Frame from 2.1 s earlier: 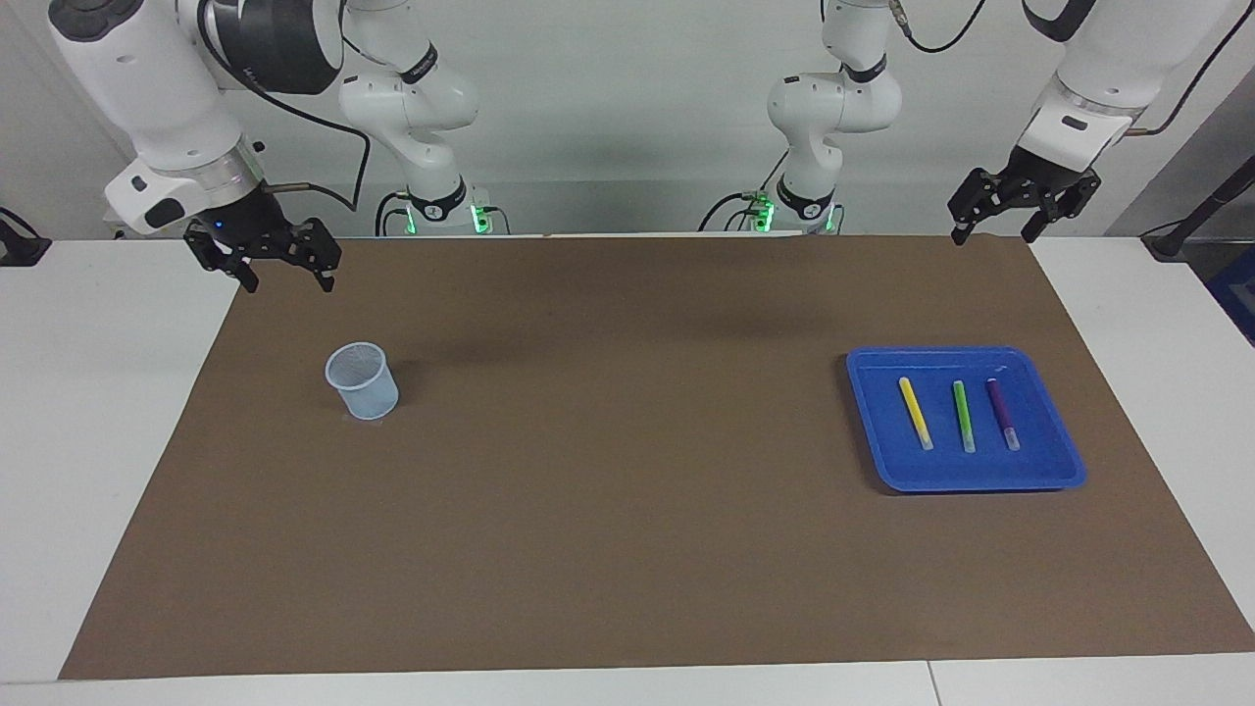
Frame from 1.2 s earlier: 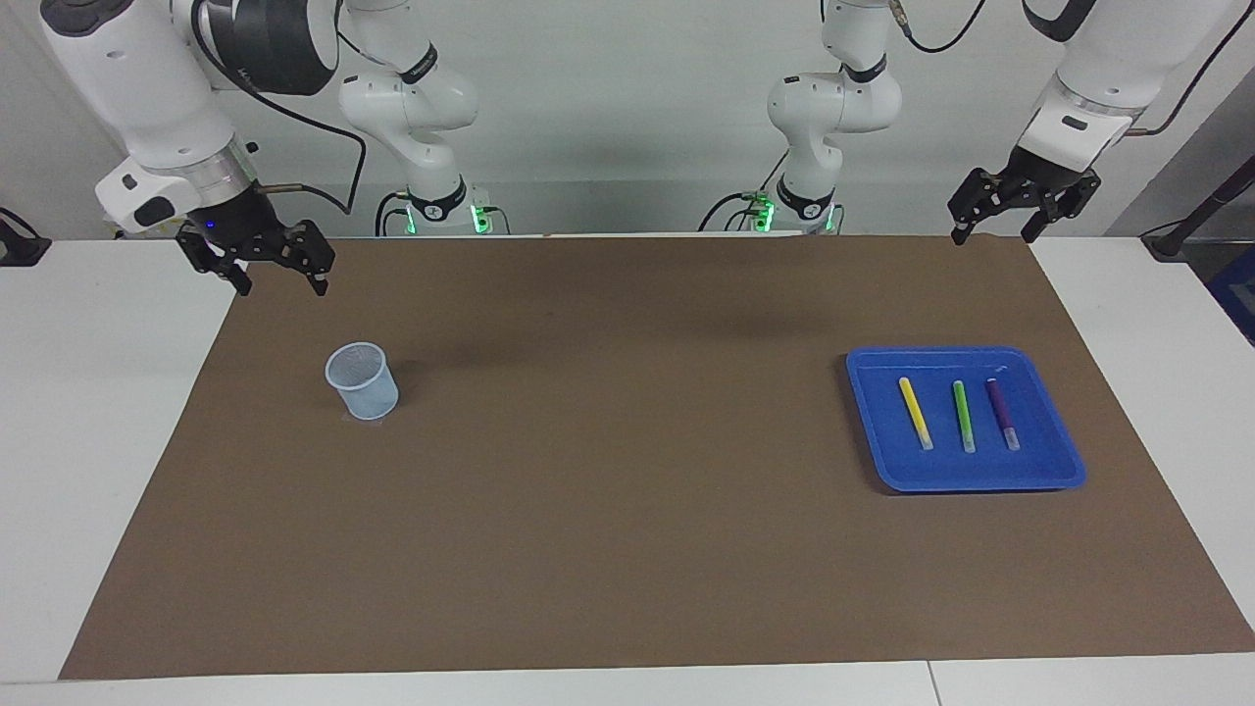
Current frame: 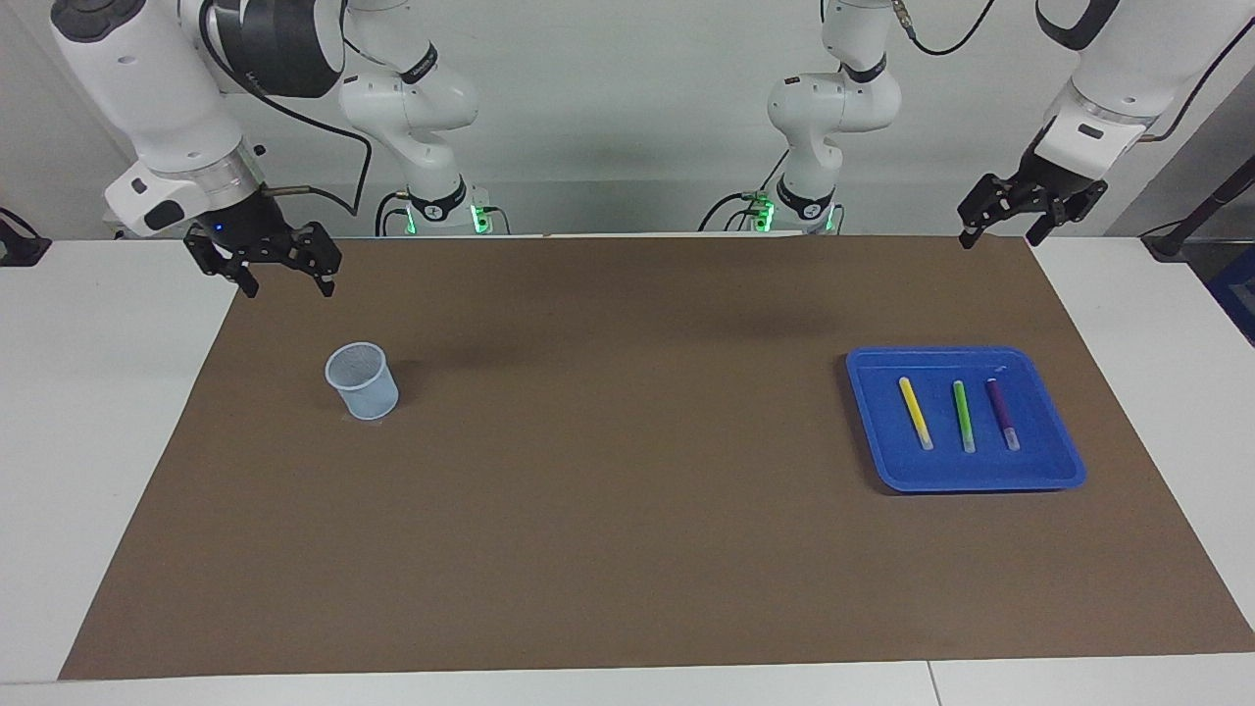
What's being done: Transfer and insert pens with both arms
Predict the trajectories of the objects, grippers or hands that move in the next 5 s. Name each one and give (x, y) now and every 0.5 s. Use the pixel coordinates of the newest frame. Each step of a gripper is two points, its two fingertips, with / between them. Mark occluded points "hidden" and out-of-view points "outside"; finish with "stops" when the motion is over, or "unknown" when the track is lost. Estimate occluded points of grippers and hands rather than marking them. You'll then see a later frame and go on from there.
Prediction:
robot's left gripper: (969, 243)/(1031, 239) (964, 244)/(1026, 241) (942, 265)/(1001, 262) (921, 299)/(976, 296) (907, 340)/(960, 337) (900, 373)/(952, 369) (891, 403)/(941, 398) (892, 416)/(936, 411) (901, 423)/(925, 421) (909, 424)/(918, 423) (916, 407)/(925, 406)
robot's right gripper: (257, 293)/(328, 292) (284, 304)/(356, 300) (334, 329)/(403, 321) (386, 346)/(450, 338) (404, 343)/(468, 333) (441, 331)/(504, 317) (466, 324)/(528, 307) (544, 354)/(601, 334) (590, 342)/(643, 324) (594, 341)/(647, 323) (604, 341)/(658, 321)

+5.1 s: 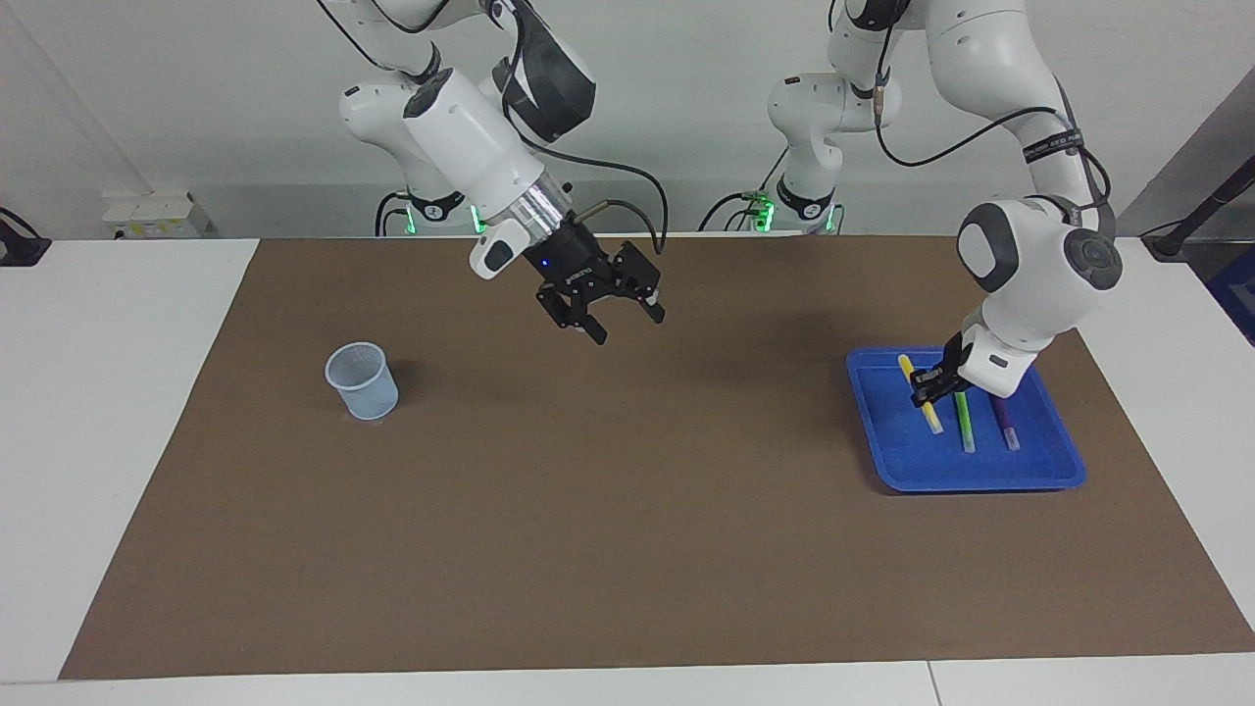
yellow pen: (920, 394) (887, 358) (839, 319) (802, 298) (791, 283) stops
robot's left gripper: (918, 404)/(926, 402) (892, 365)/(896, 360) (834, 332)/(835, 324) (803, 307)/(803, 299) (795, 296)/(794, 287) (786, 292)/(785, 283) stops
robot's right gripper: (607, 340)/(660, 320) (650, 318)/(702, 300) (683, 308)/(734, 285) (713, 298)/(765, 272) (742, 293)/(794, 265) (767, 287)/(817, 263) (768, 289)/(815, 266) (774, 291)/(808, 276) (759, 287)/(793, 272) (765, 283)/(795, 270) (771, 282)/(790, 274)

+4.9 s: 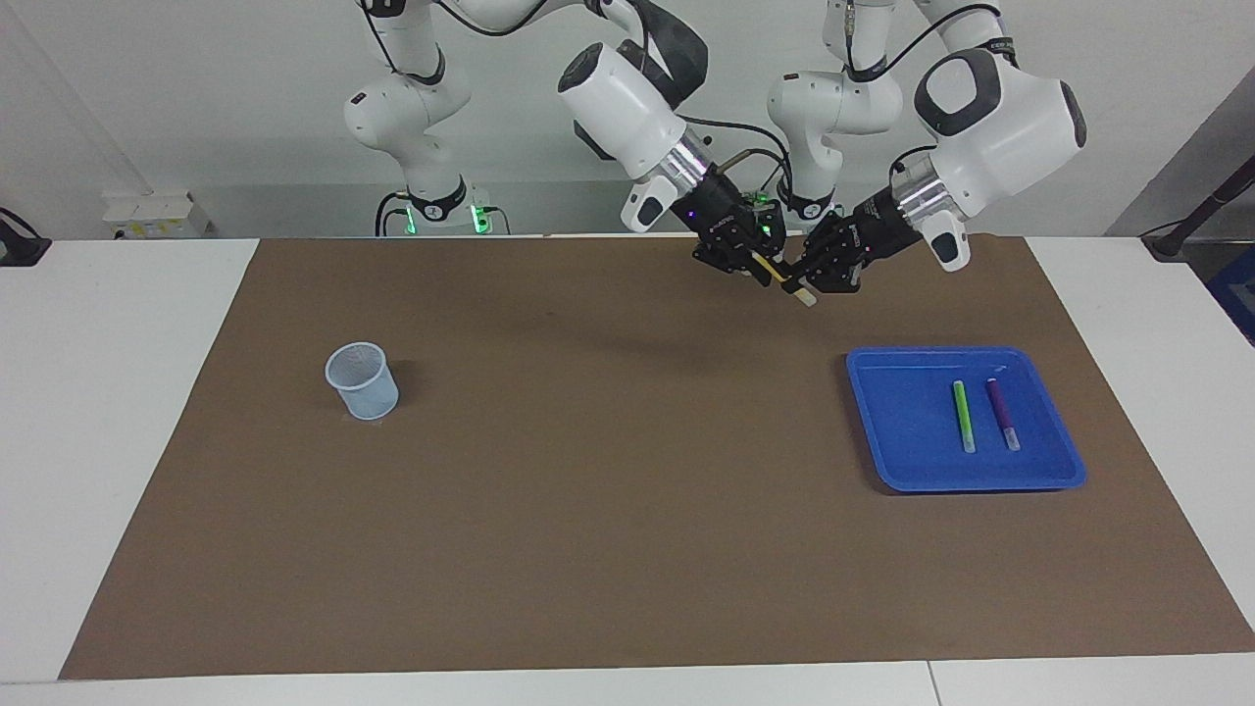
yellow pen: (782, 277) (784, 277) (784, 277) (781, 279) (765, 287) (615, 296) (438, 313) (337, 344) (335, 347) (357, 373) (362, 378)
robot's left gripper: (787, 289)/(786, 281) (787, 290)/(786, 281) (790, 289)/(788, 281) (790, 291)/(788, 280) (798, 295)/(792, 267) (815, 299)/(821, 278) (882, 302)/(909, 295) (942, 303)/(977, 304) (964, 349)/(998, 350) (957, 390)/(991, 391) (959, 415)/(987, 416)
robot's right gripper: (772, 282)/(789, 275) (771, 280)/(794, 270) (776, 280)/(786, 275) (775, 280)/(786, 275) (759, 290)/(770, 285) (616, 303)/(627, 297) (438, 318)/(450, 313) (314, 345)/(327, 341) (328, 343)/(340, 339) (329, 351)/(345, 346) (330, 345)/(372, 332)

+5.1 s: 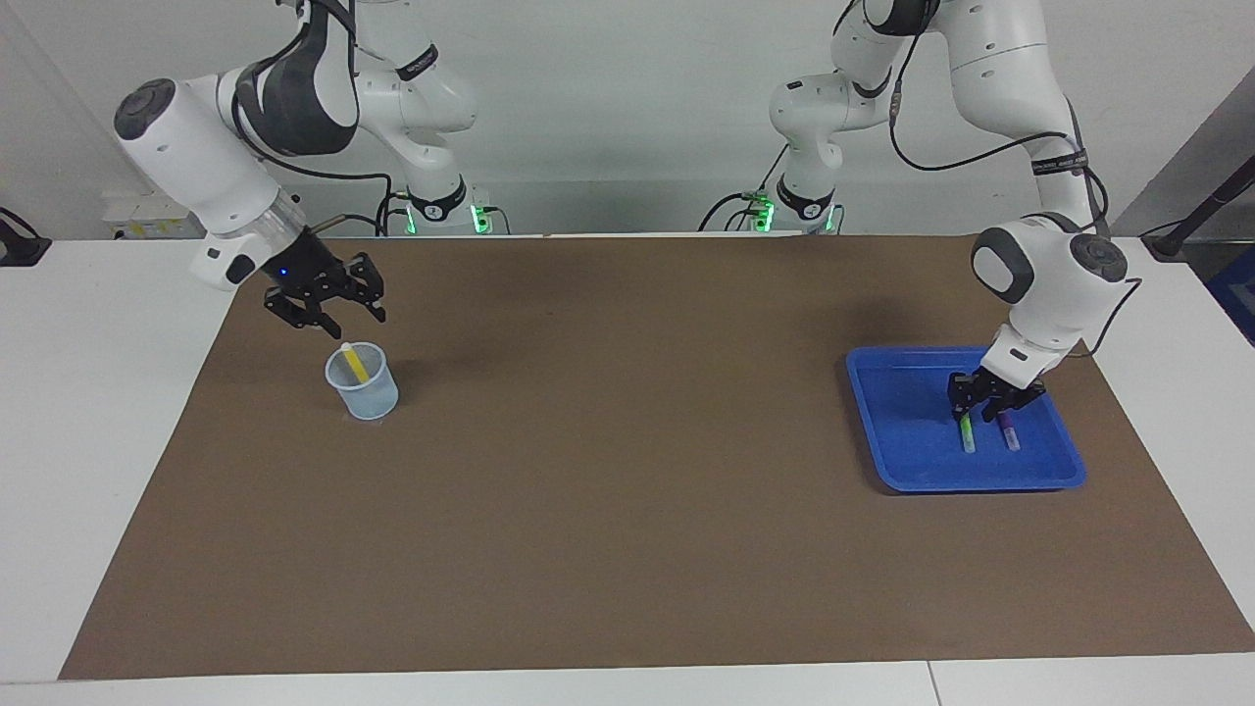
green pen: (963, 416) (964, 416) (966, 415) (964, 401) (920, 367) (870, 331) (821, 297) (788, 274) (782, 265) stops
robot's left gripper: (959, 418)/(987, 419) (959, 430)/(984, 431) (967, 431)/(977, 431) (965, 416)/(974, 416) (929, 385)/(935, 381) (875, 348)/(876, 341) (830, 311)/(828, 303) (799, 289)/(796, 281) (793, 280)/(790, 271) stops
robot's right gripper: (341, 337)/(382, 321) (416, 330)/(456, 311) (521, 320)/(560, 301) (569, 302)/(606, 284) (603, 291)/(637, 274) (626, 283)/(658, 265) (688, 285)/(727, 263) (736, 283)/(782, 256) (752, 271)/(793, 248) (767, 266)/(797, 249) (769, 270)/(790, 258)

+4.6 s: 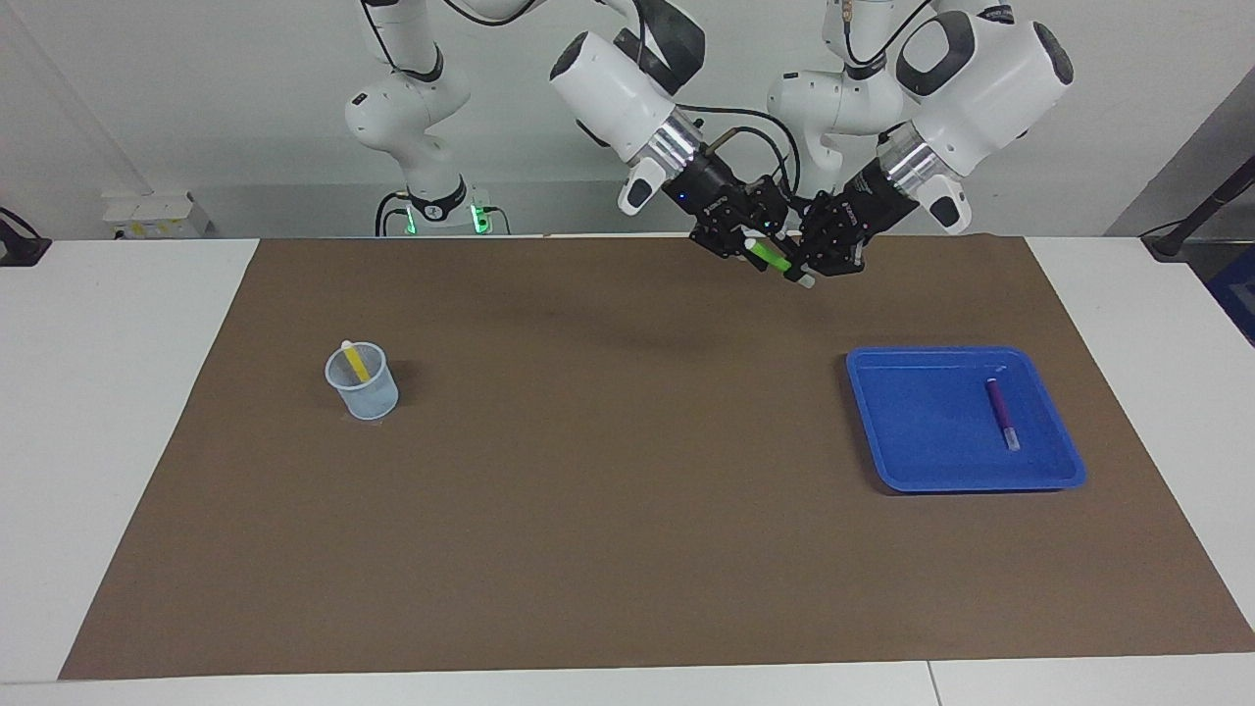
green pen: (780, 263) (780, 263) (780, 264) (763, 281) (678, 303) (497, 295) (368, 304) (336, 343) (338, 362) (349, 376) (360, 389)
robot's left gripper: (790, 278)/(788, 270) (790, 278)/(788, 269) (792, 277)/(789, 269) (795, 274)/(789, 256) (812, 272)/(818, 259) (906, 272)/(924, 268) (961, 301)/(983, 299) (984, 355)/(1005, 353) (999, 390)/(1027, 389) (1002, 418)/(1030, 417) (1002, 427)/(1030, 426)
robot's right gripper: (768, 267)/(795, 252) (770, 270)/(789, 260) (773, 270)/(783, 264) (757, 287)/(768, 281) (682, 317)/(693, 310) (500, 302)/(512, 295) (351, 313)/(363, 307) (329, 342)/(342, 337) (326, 362)/(338, 358) (341, 369)/(352, 366) (341, 372)/(361, 367)

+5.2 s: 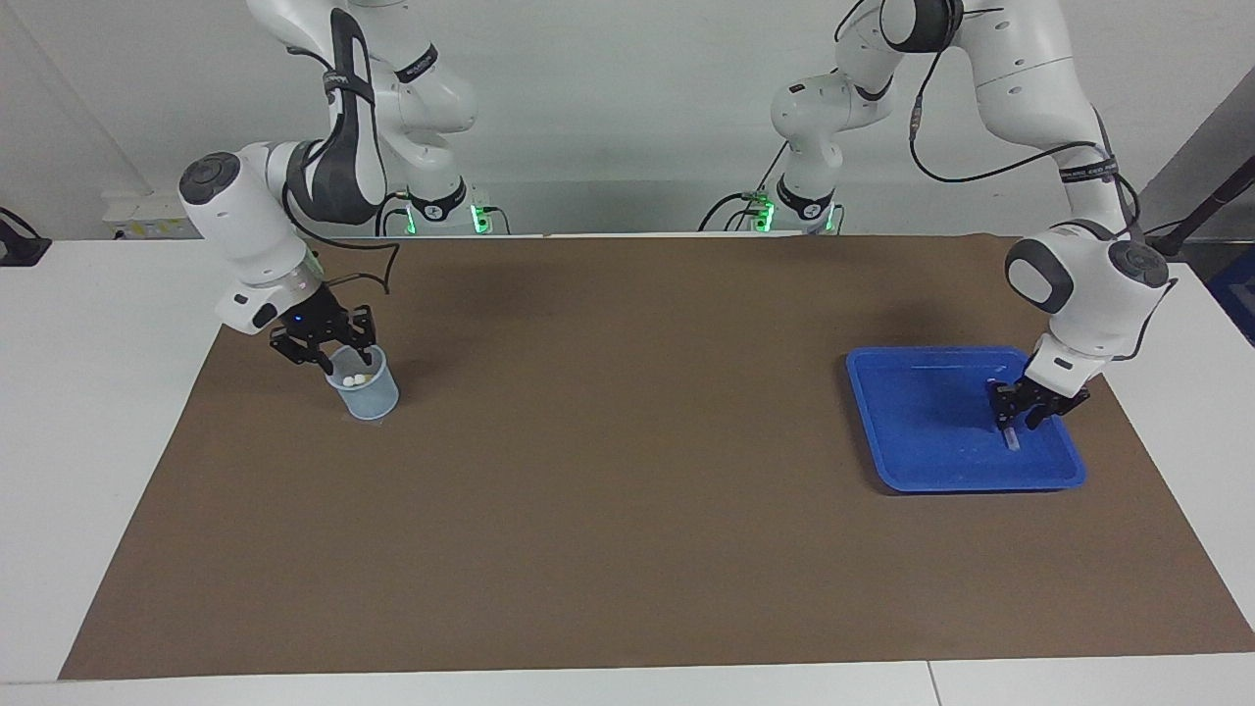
purple pen: (1002, 414) (1010, 414) (1010, 411) (989, 392) (947, 344) (886, 312) (835, 288) (800, 270) (773, 260) stops
robot's left gripper: (1004, 427)/(1032, 426) (1017, 433)/(1029, 433) (1018, 433)/(1027, 433) (997, 416)/(1005, 415) (956, 366)/(961, 362) (901, 334)/(902, 328) (849, 308)/(847, 300) (817, 288)/(815, 280) (785, 278)/(782, 271) stops
robot's right gripper: (334, 373)/(369, 363) (353, 346)/(387, 331) (375, 327)/(412, 304) (480, 334)/(520, 311) (522, 316)/(573, 291) (619, 303)/(669, 276) (685, 270)/(730, 241) (718, 268)/(764, 239) (748, 277)/(791, 250) stops

